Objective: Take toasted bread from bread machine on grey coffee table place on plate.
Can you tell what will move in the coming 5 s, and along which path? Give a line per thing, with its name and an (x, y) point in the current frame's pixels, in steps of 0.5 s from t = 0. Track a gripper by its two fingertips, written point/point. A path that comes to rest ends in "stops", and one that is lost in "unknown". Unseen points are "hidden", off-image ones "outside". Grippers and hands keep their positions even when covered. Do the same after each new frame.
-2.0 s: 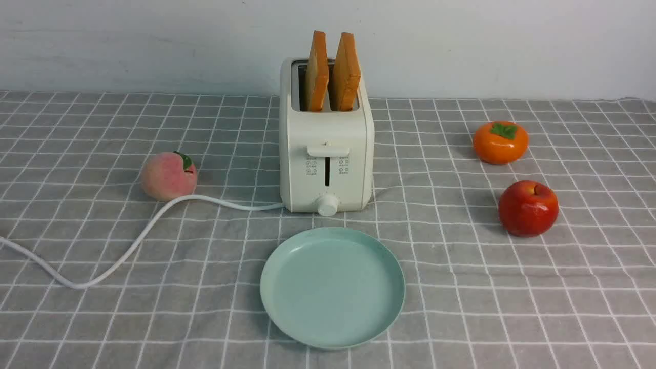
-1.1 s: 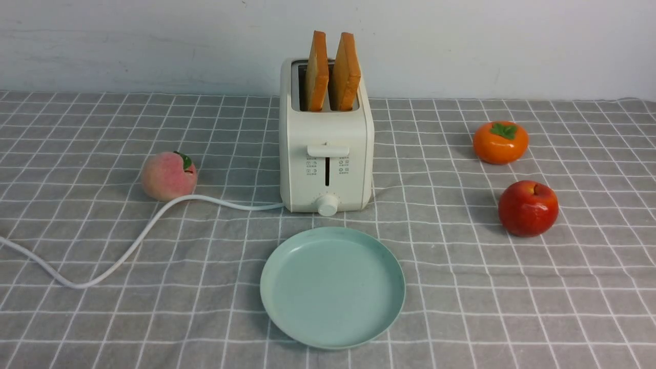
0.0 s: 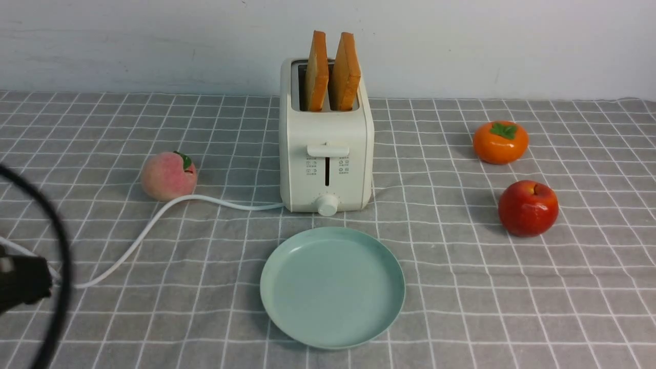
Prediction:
toasted bread slice: (317, 75) (317, 75) (317, 75) (317, 75) (286, 26) (236, 70) (348, 245) (337, 273) (326, 290) stops
robot's left gripper: (35, 271)/(35, 271) (193, 166)/(193, 166) (289, 70)/(307, 67) (304, 80)/(343, 74) (272, 2)/(282, 2) (226, 66)/(237, 64) (331, 242)/(339, 238) (314, 268)/(342, 262) (209, 246)/(236, 249) (75, 281)/(75, 281) outside
robot's right gripper: outside outside outside outside outside outside outside outside (648, 246)/(653, 247) (459, 99)/(467, 100) (341, 67)/(373, 73)

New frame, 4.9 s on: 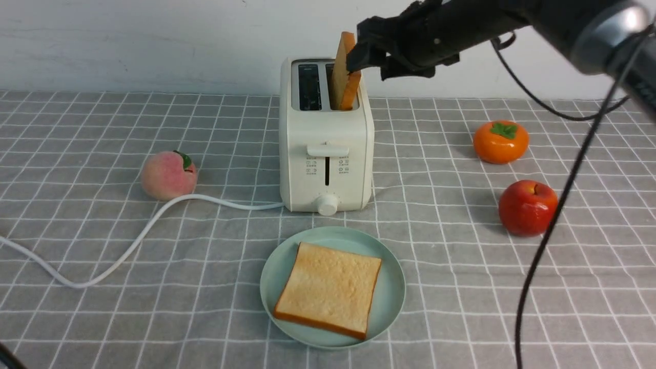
toasted bread slice: (346, 75) (355, 126) (363, 176) (327, 238) (336, 266) (337, 273) stops
robot's left gripper: outside outside outside outside outside outside (44, 328)/(44, 328) (43, 337)/(43, 337) (3, 330)/(3, 330) outside outside
robot's right gripper: (349, 61)/(380, 67) (388, 15)/(394, 15) outside (357, 221)/(361, 223) (375, 251)/(396, 259) (648, 140)/(648, 140) outside outside stops

